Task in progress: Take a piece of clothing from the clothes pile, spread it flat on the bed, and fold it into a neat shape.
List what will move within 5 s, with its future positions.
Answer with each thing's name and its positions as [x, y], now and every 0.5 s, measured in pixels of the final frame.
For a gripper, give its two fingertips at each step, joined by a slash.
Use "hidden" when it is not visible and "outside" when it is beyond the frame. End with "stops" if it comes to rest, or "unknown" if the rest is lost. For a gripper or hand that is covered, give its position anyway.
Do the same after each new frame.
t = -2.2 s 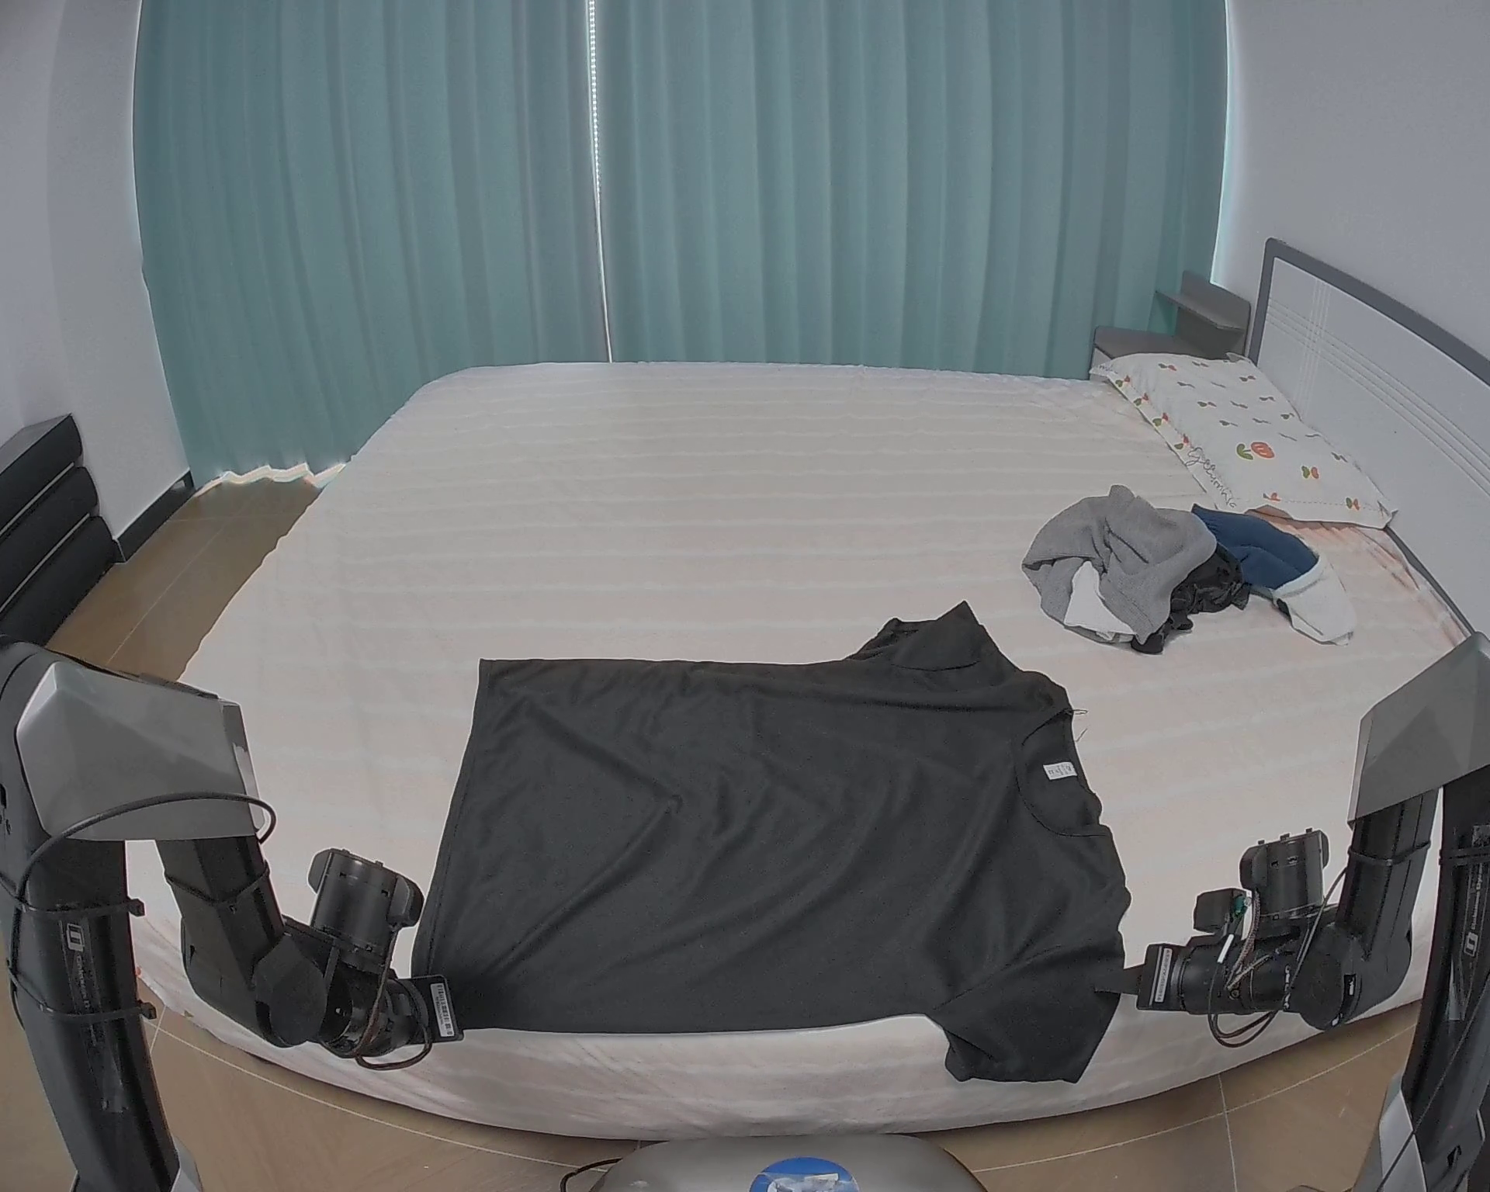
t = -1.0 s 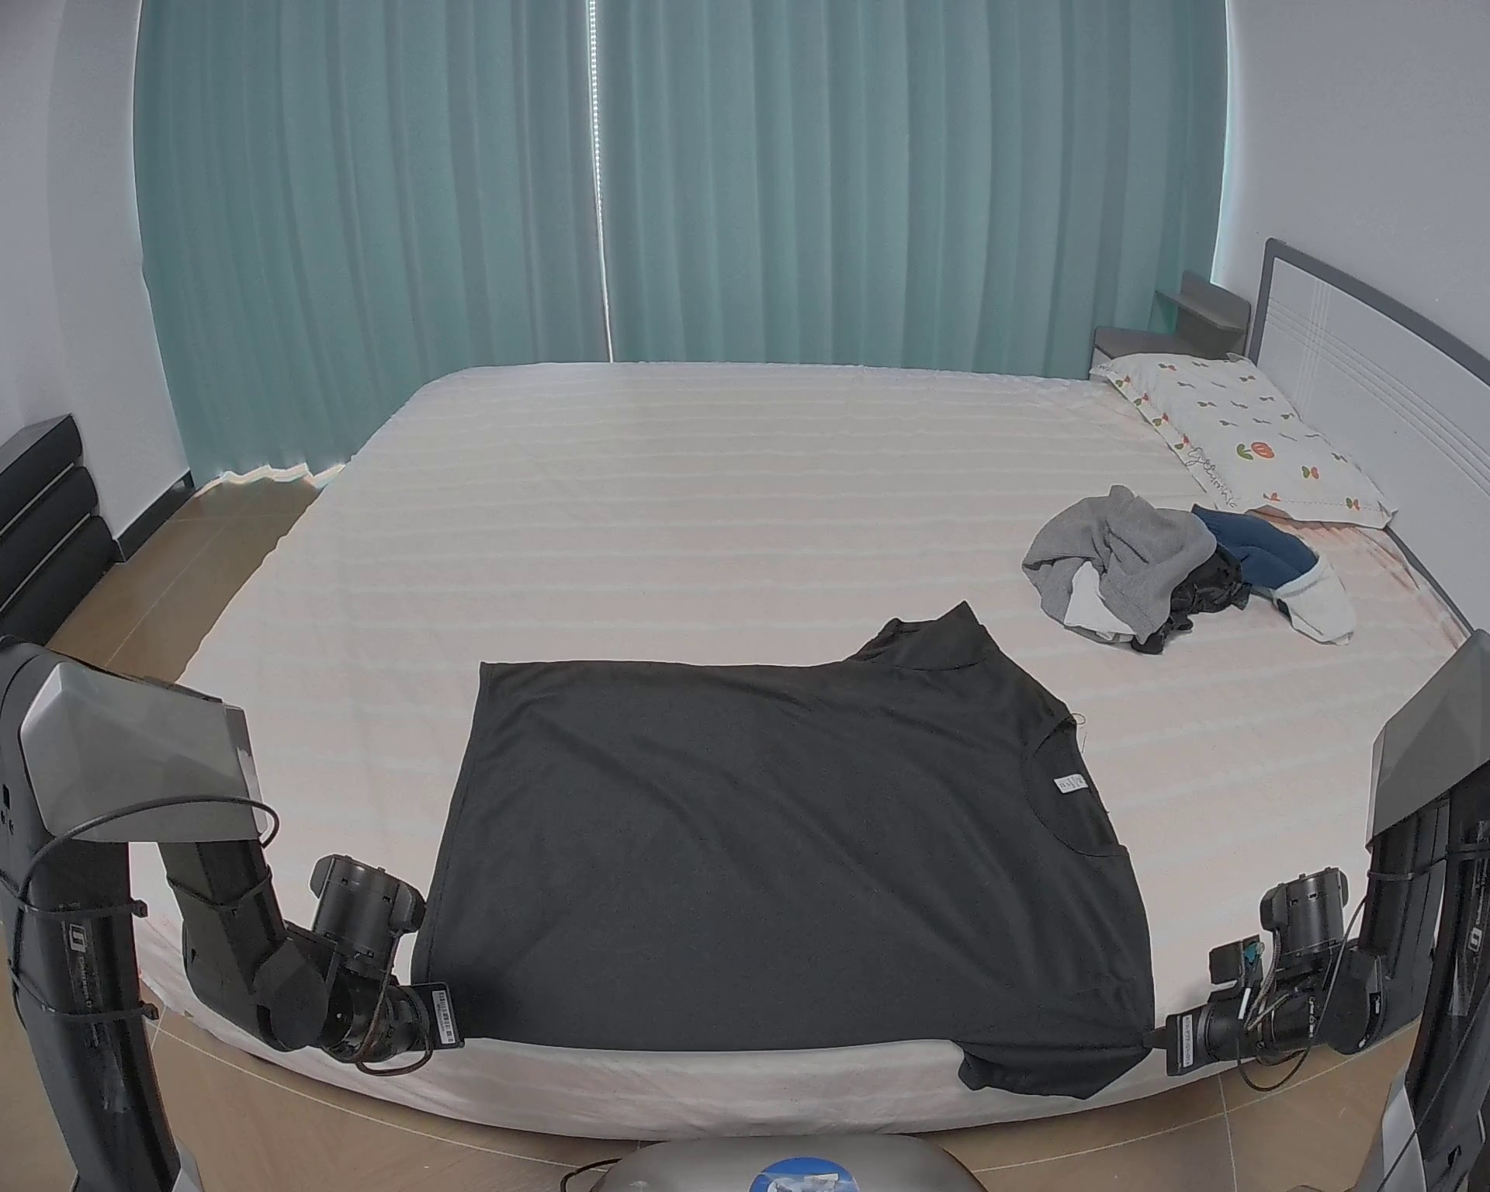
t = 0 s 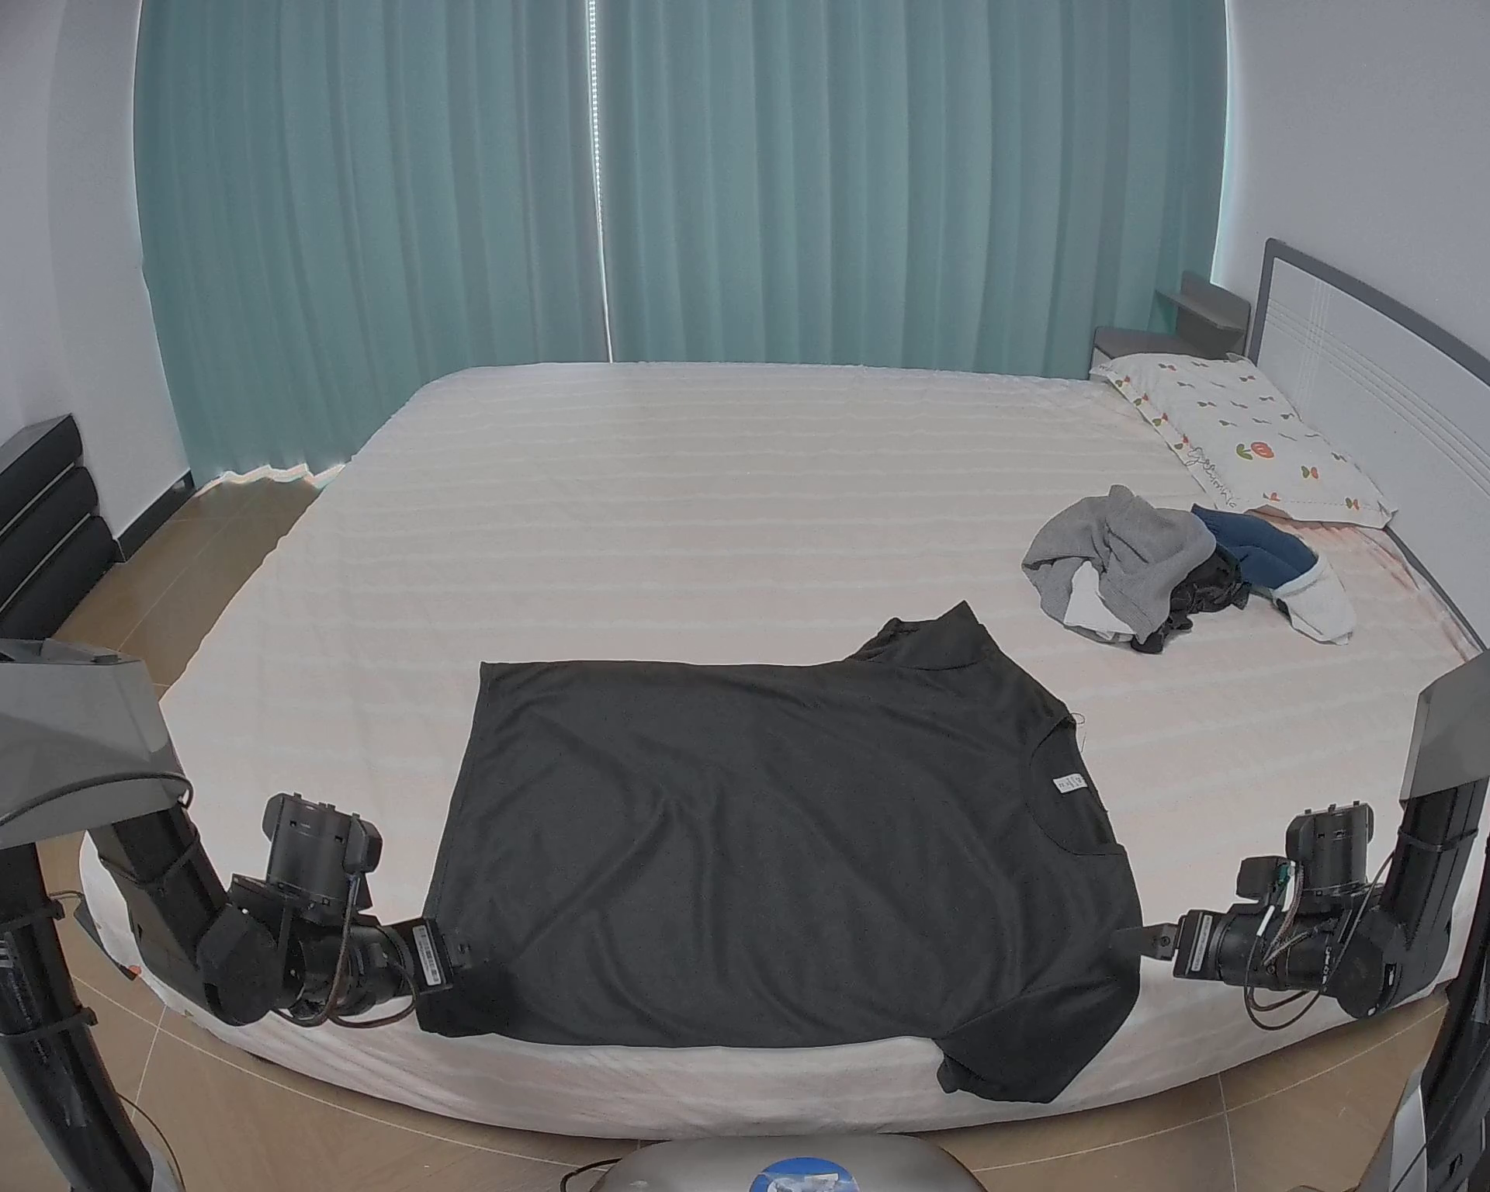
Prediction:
black T-shirt: [796, 861] [796, 861] [773, 881] [757, 894] [753, 895] [775, 898] [785, 903] [750, 938] stops
robot's left gripper: [382, 970]/[479, 947] [389, 921]/[478, 878] [398, 910]/[482, 856] [399, 908]/[482, 855] [397, 904]/[480, 850] [394, 901]/[475, 847] [389, 892]/[466, 832] [416, 915]/[489, 854] [424, 926]/[497, 865] stops
robot's right gripper: [1119, 924]/[1188, 934] [1114, 893]/[1180, 913] [1111, 882]/[1173, 909] [1110, 883]/[1171, 910] [1109, 883]/[1170, 910] [1108, 884]/[1169, 911] [1094, 862]/[1152, 900] [1048, 750]/[1106, 790] [992, 673]/[1053, 715] [963, 667]/[1026, 703] [988, 705]/[994, 709]

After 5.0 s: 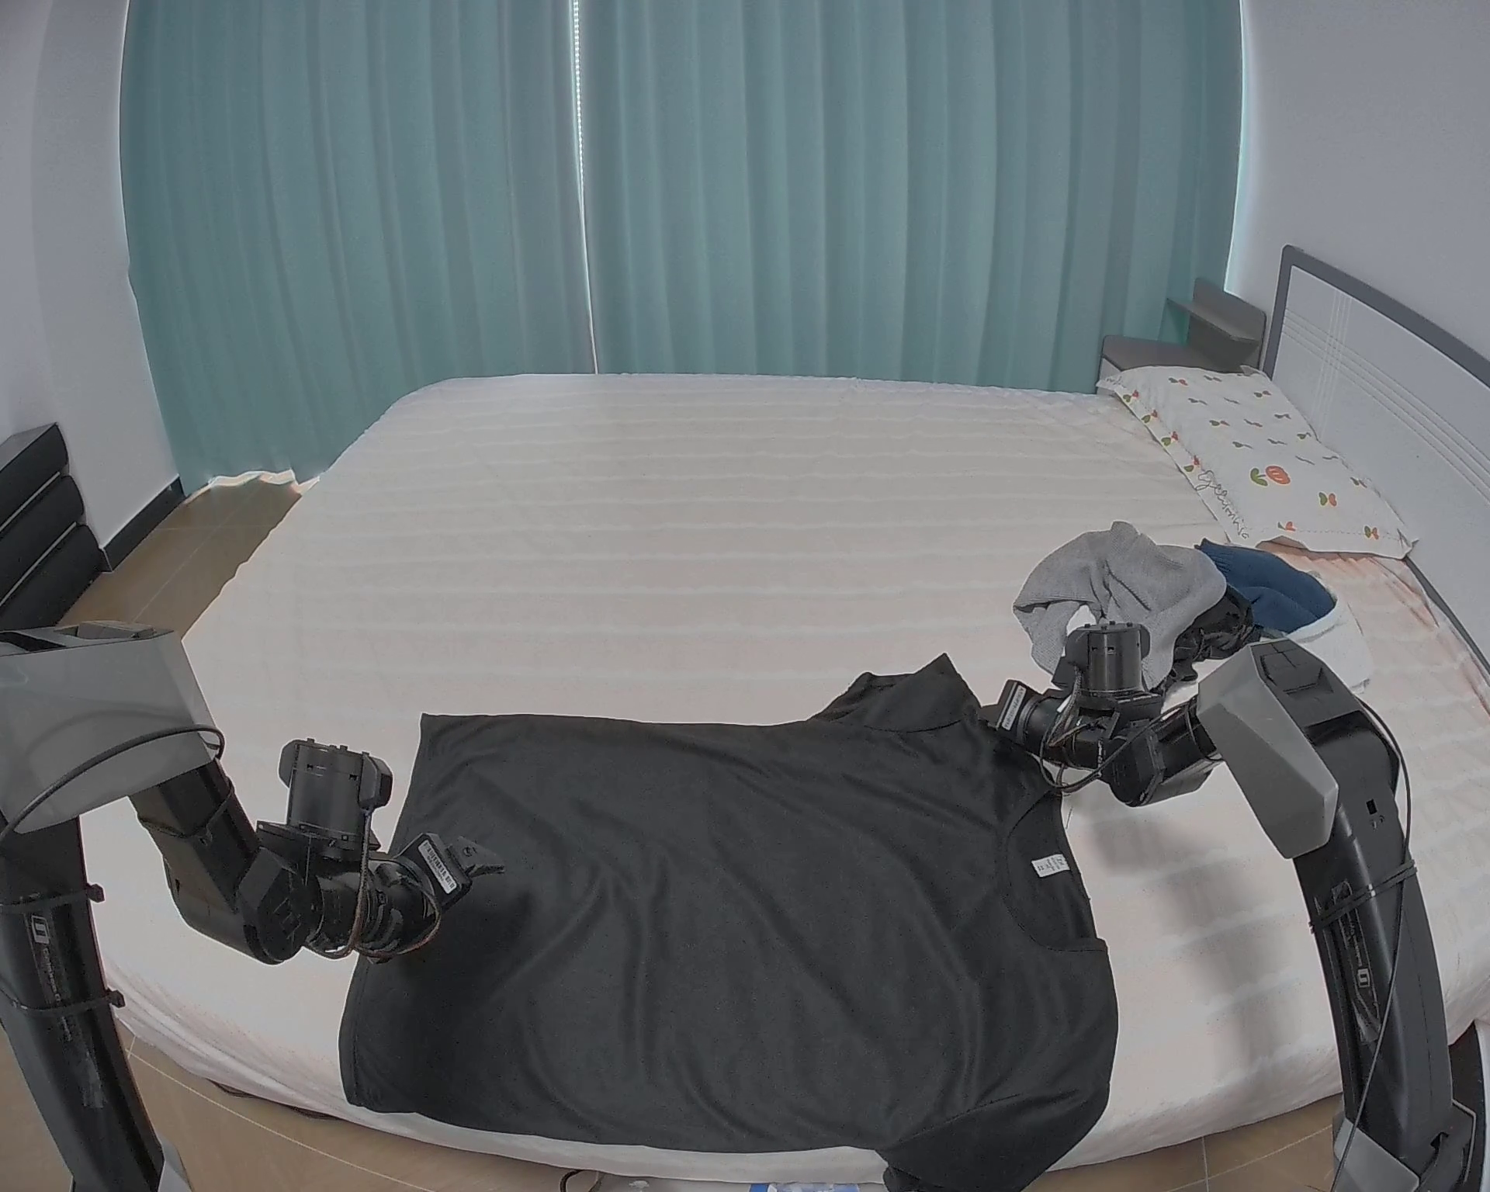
robot's right gripper: [988, 705]/[994, 709] [1015, 727]/[1018, 729] [1021, 783]/[1029, 786] [992, 706]/[1055, 738] [935, 674]/[1003, 710] [925, 692]/[987, 725] [965, 631]/[969, 633] [975, 622]/[979, 623] [947, 622]/[1012, 649] [969, 640]/[1037, 674] [1005, 719]/[1070, 773]

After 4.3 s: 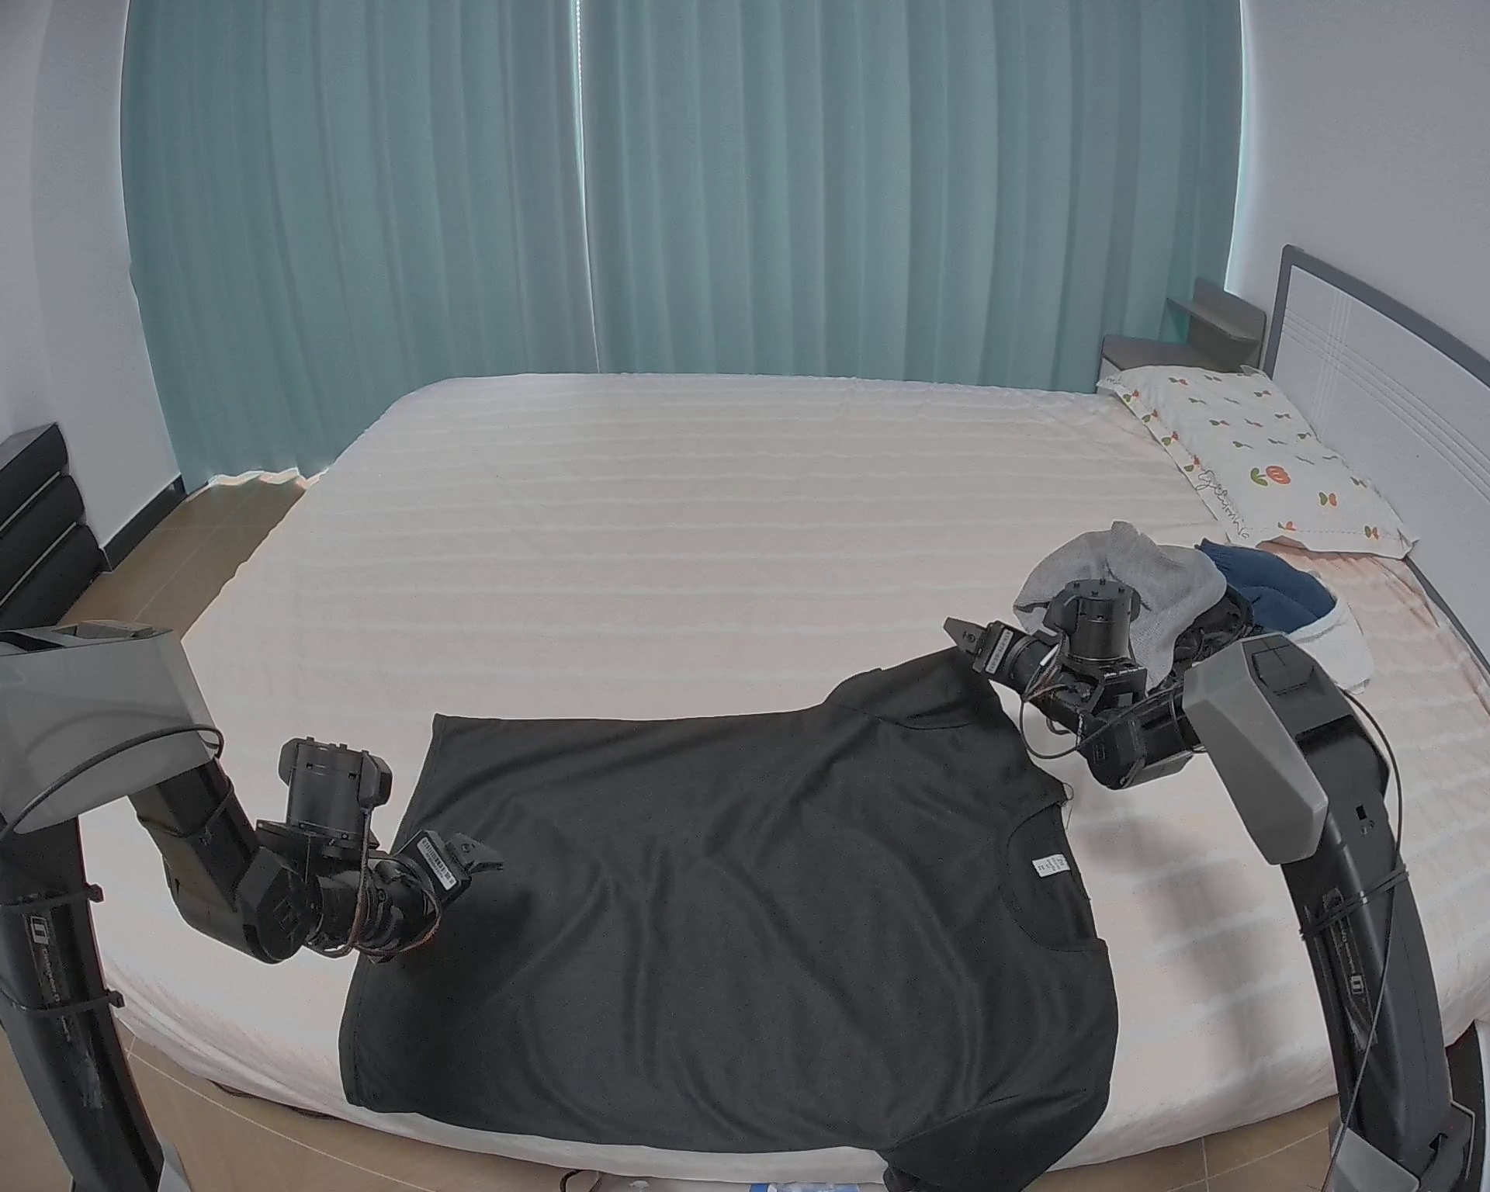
black T-shirt: [754, 934] [754, 932] [754, 930] [755, 906] [757, 868] [788, 866] [808, 867] stops
robot's left gripper: [427, 929]/[498, 864] [432, 926]/[502, 860] [426, 974]/[495, 905] [421, 1018]/[489, 949] [421, 1002]/[490, 932] [419, 1001]/[487, 931] [416, 1007]/[499, 964] [416, 988]/[503, 959] [410, 1002]/[499, 990] [414, 1001]/[503, 989] [445, 1000]/[487, 995]
robot's right gripper: [956, 619]/[1024, 650] [989, 674]/[1057, 720] [1033, 824]/[1087, 885] [1041, 926]/[1088, 985] [1039, 935]/[1087, 994] [1038, 936]/[1086, 995] [1036, 935]/[1085, 994] [1034, 941]/[1083, 999] stops

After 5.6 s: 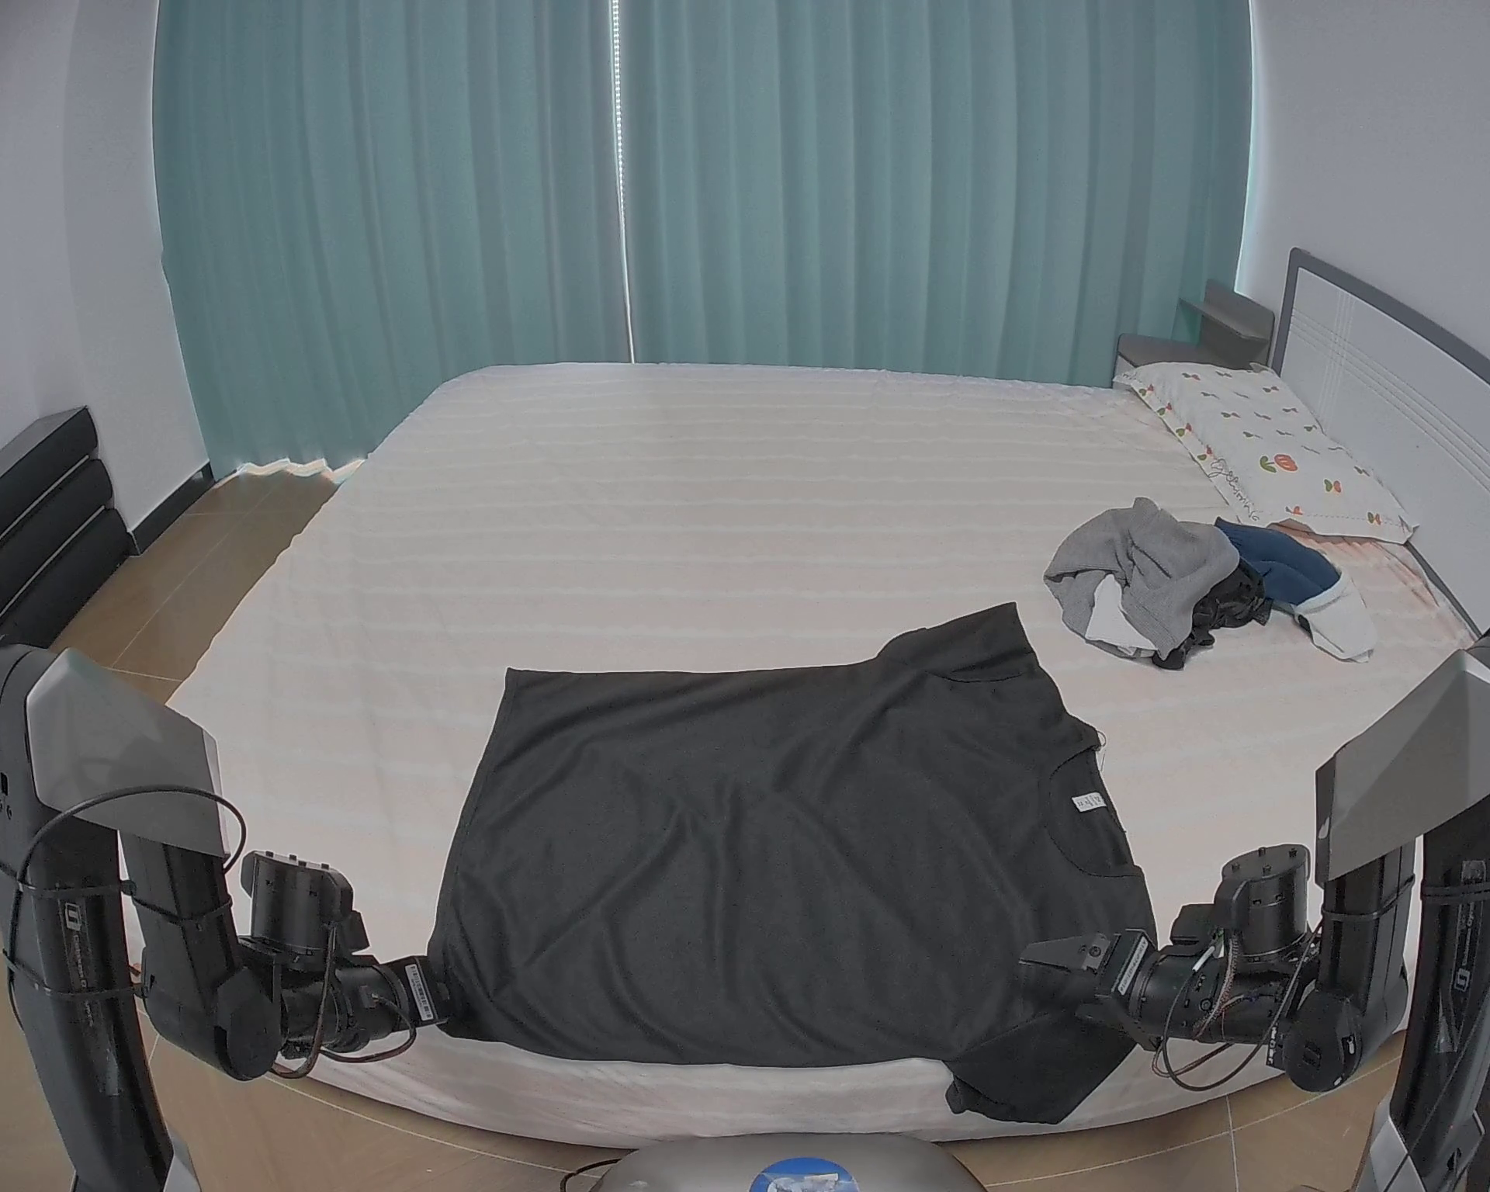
black T-shirt: [810, 866] [819, 861] [819, 860] [819, 859] [819, 844] stops
robot's left gripper: [440, 992]/[444, 991] [438, 936]/[441, 933] [441, 928]/[444, 925] [441, 928]/[445, 925] [442, 929]/[446, 925] [443, 930]/[446, 927] [444, 933]/[448, 930] [444, 936]/[447, 933] [444, 932]/[448, 929] [438, 902]/[441, 899] [434, 958]/[438, 956]
robot's right gripper: [1031, 942]/[1083, 997] [1088, 875]/[1136, 928] [1128, 896]/[1181, 940] [1134, 903]/[1139, 907] [1130, 824]/[1133, 827] [1113, 812]/[1160, 860] [1105, 916]/[1161, 936] [1089, 961]/[1145, 978] [1115, 975]/[1120, 976] stops

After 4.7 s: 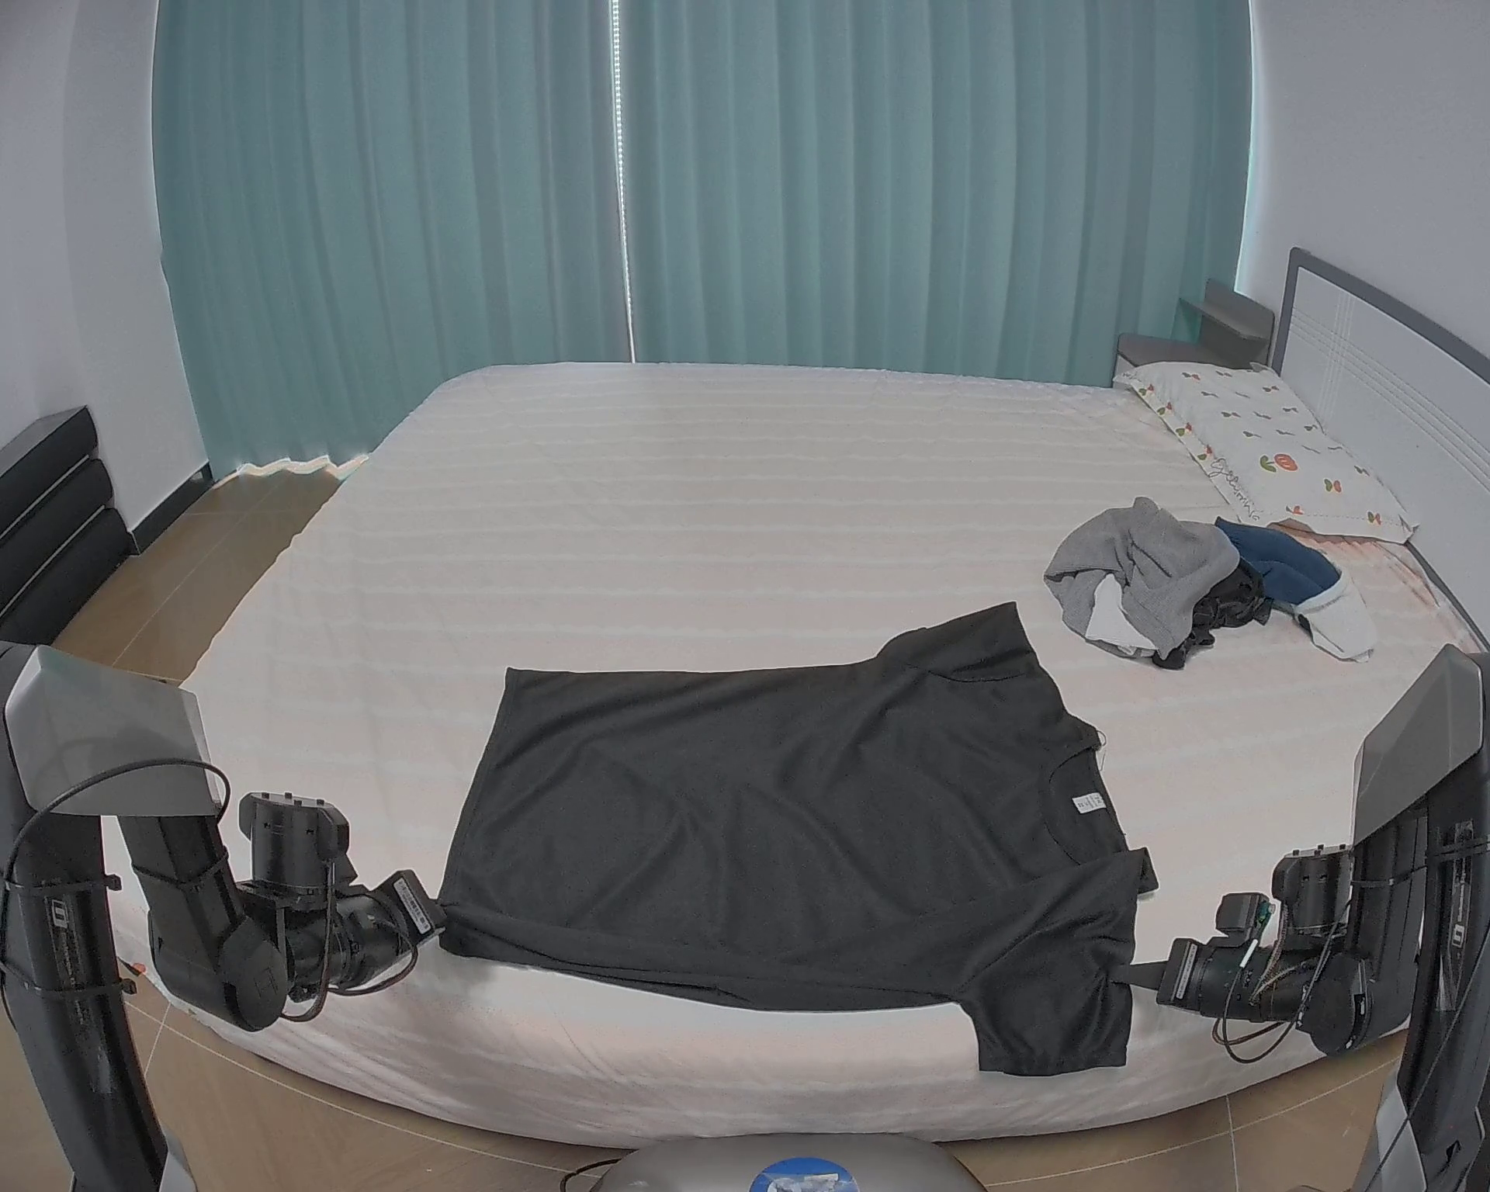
black T-shirt: [822, 838] [812, 843] [812, 843] [812, 843] [810, 843] [810, 843] [810, 843] [808, 846] [806, 849] [809, 853] [814, 869]
robot's left gripper: [437, 923]/[441, 921] [433, 965]/[437, 963] [405, 973]/[478, 950] [437, 962]/[519, 951] [439, 1007]/[525, 1013] [440, 993]/[523, 994] [444, 981]/[523, 979] [462, 1005]/[467, 1004] [433, 1007]/[438, 1006] [430, 1005]/[434, 1004] [438, 1049]/[443, 1048]
robot's right gripper: [1120, 965]/[1123, 966] [1120, 966]/[1123, 967] [1119, 966]/[1122, 967] [1117, 965]/[1120, 966] [1116, 965]/[1119, 966] [1115, 966]/[1118, 966] [1115, 966]/[1117, 968] [1116, 966]/[1118, 967] [1132, 963]/[1135, 964] [1144, 1008]/[1147, 1009] [1167, 1031]/[1170, 1032]

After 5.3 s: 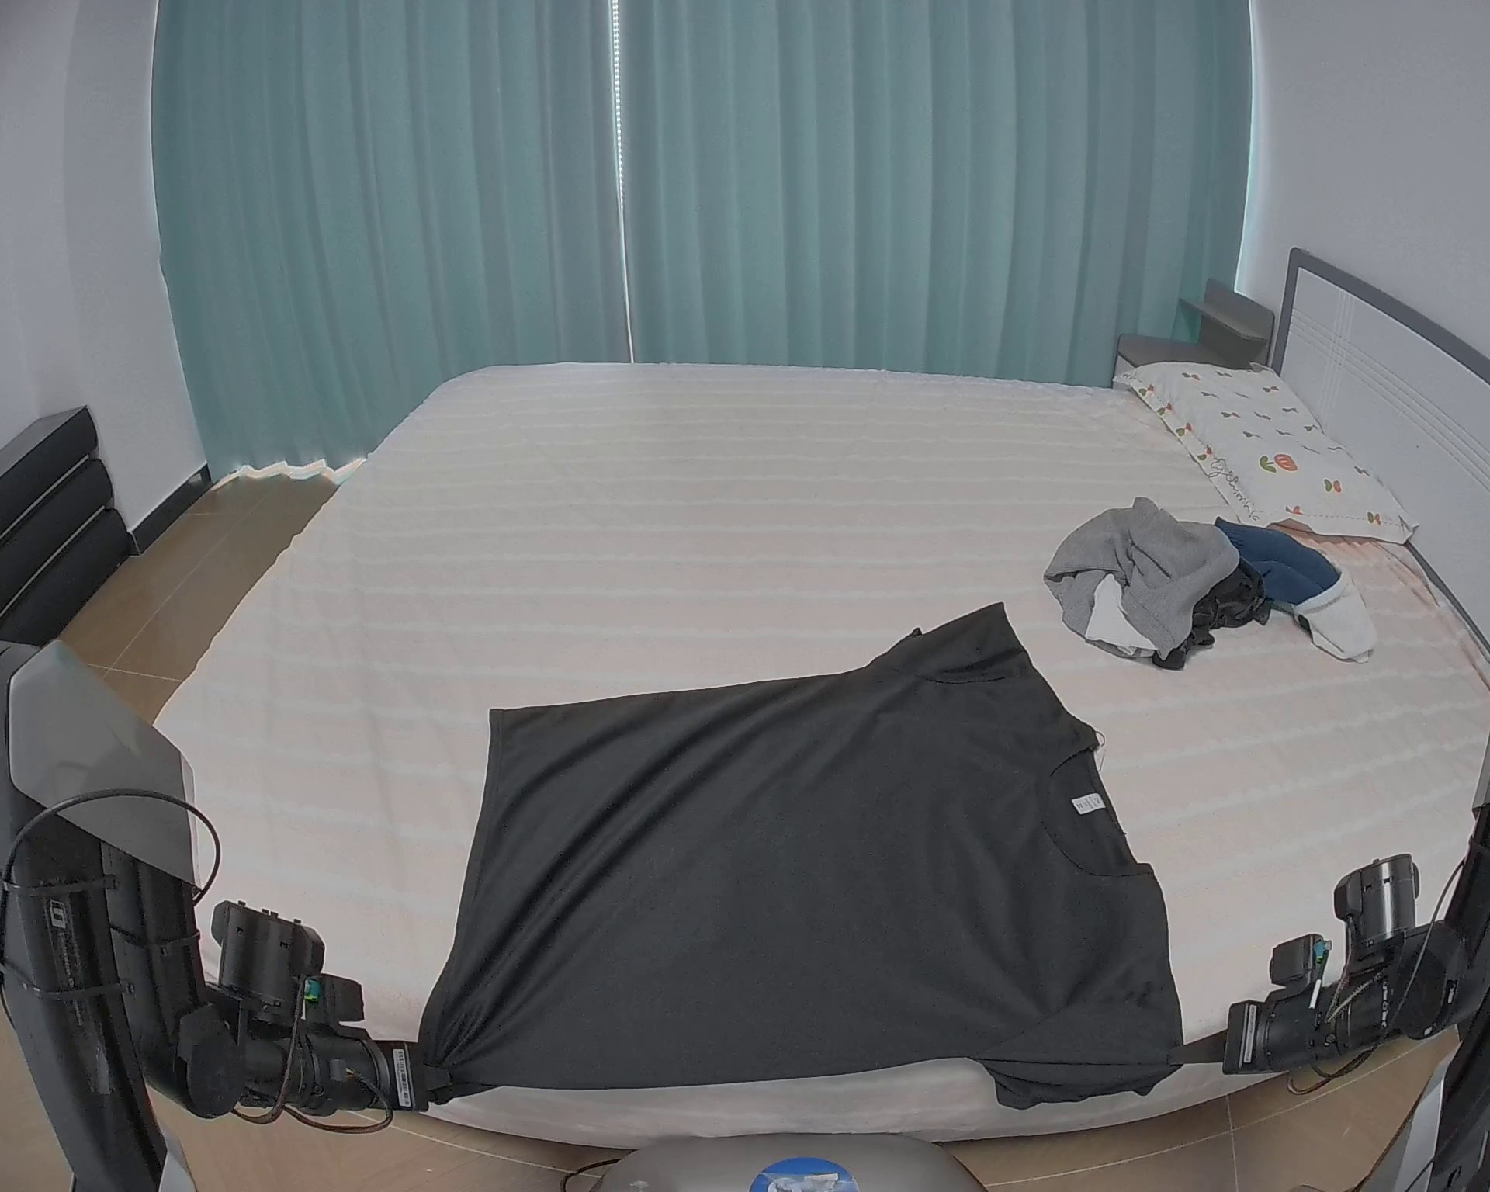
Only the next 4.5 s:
black T-shirt: [815, 889] [812, 917] [815, 882] [815, 857] [812, 848] stops
robot's left gripper: [439, 1082]/[444, 1082] [430, 1116]/[435, 1117] [433, 1043]/[438, 1041] [428, 897]/[432, 893] [433, 883]/[436, 879] [460, 853]/[463, 848] [472, 854]/[475, 850] [452, 891]/[511, 825] [453, 910]/[513, 838] [448, 935]/[504, 861]
robot's right gripper: [1176, 1048]/[1179, 1048] [1196, 1068]/[1199, 1068] [1205, 1016]/[1208, 1015] [1199, 855]/[1203, 856] [1184, 816]/[1188, 817] [1149, 792]/[1153, 794] [1120, 809]/[1123, 811] [1097, 781]/[1128, 816] [1081, 755]/[1122, 821] [1045, 795]/[1086, 874]

